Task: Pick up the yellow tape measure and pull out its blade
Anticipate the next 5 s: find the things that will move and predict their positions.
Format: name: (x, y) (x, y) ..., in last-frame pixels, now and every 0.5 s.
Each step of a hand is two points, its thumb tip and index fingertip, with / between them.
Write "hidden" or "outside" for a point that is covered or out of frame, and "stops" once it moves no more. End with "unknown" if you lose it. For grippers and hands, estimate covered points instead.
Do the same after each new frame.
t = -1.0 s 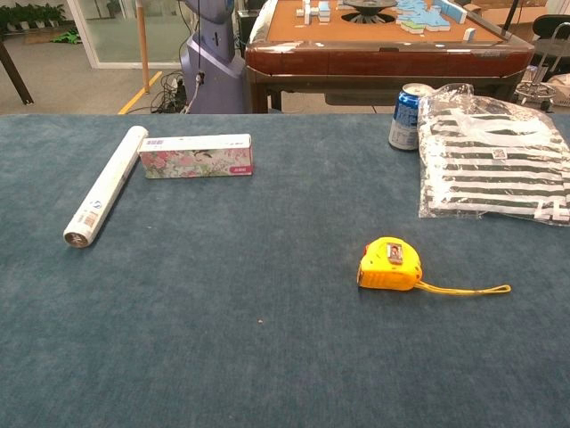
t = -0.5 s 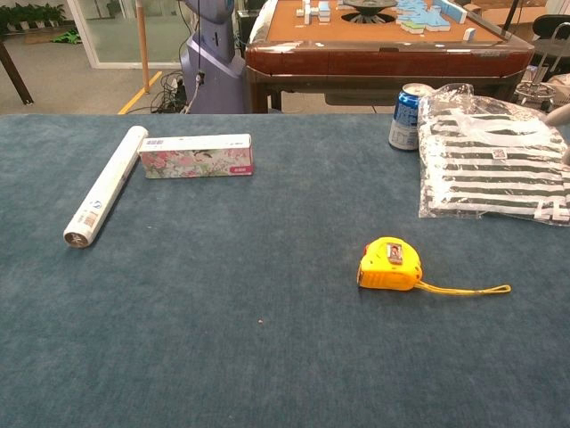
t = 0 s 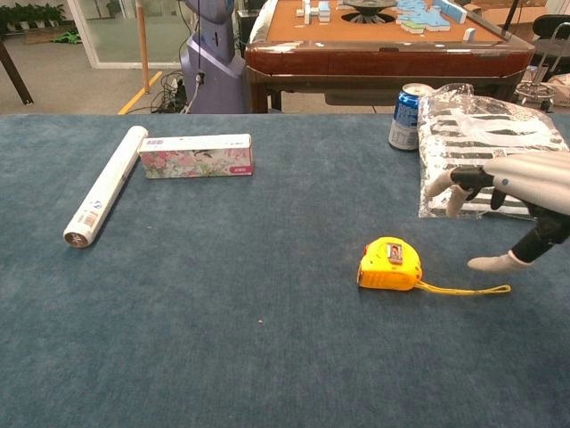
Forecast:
yellow tape measure: (391, 265) (391, 265) (391, 265) (390, 265) (385, 256) (355, 212) (296, 157) (251, 147) (226, 146) (209, 148) (199, 149)
left robot hand: outside outside outside outside outside outside (70, 130)/(86, 61) (130, 142)/(136, 70) (159, 151)/(160, 81) (172, 149)/(169, 82) (174, 153)/(173, 86)
right robot hand: (470, 264)/(429, 193) (427, 276)/(391, 211) (409, 287)/(375, 224) (399, 284)/(369, 233) (394, 275)/(367, 230) (364, 229)/(340, 184) (304, 174)/(287, 129) (257, 162)/(248, 119) (231, 162)/(228, 119) (212, 164)/(213, 120) (202, 166)/(204, 122)

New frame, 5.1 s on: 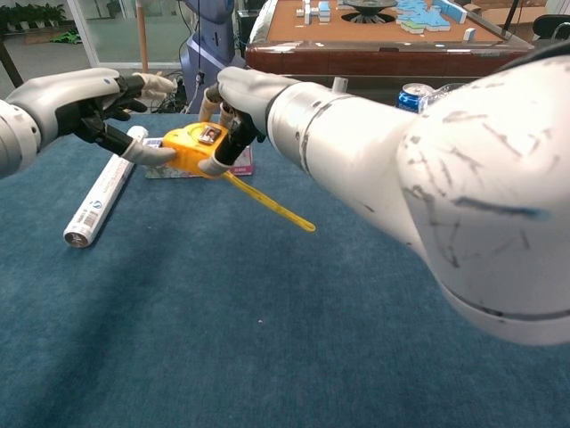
yellow tape measure: (198, 150) (201, 152) (205, 150) (210, 148) (210, 146) (212, 147) (216, 148) (222, 147) (242, 147) (280, 155) (320, 170)
left robot hand: (175, 153)/(174, 87) (161, 148)/(155, 83) (144, 141)/(138, 81) (133, 139)/(130, 92) (126, 136)/(132, 110) (120, 132)/(133, 120) (117, 128)/(128, 124) (112, 127)/(117, 123) (98, 124)/(104, 121) (73, 125)/(79, 122) (32, 128)/(39, 124)
right robot hand: (200, 166)/(202, 122) (205, 167)/(206, 125) (212, 164)/(212, 122) (219, 162)/(219, 121) (219, 160)/(219, 119) (222, 161)/(221, 120) (227, 163)/(226, 122) (235, 162)/(234, 122) (261, 162)/(255, 122) (309, 172)/(296, 131) (362, 189)/(343, 145)

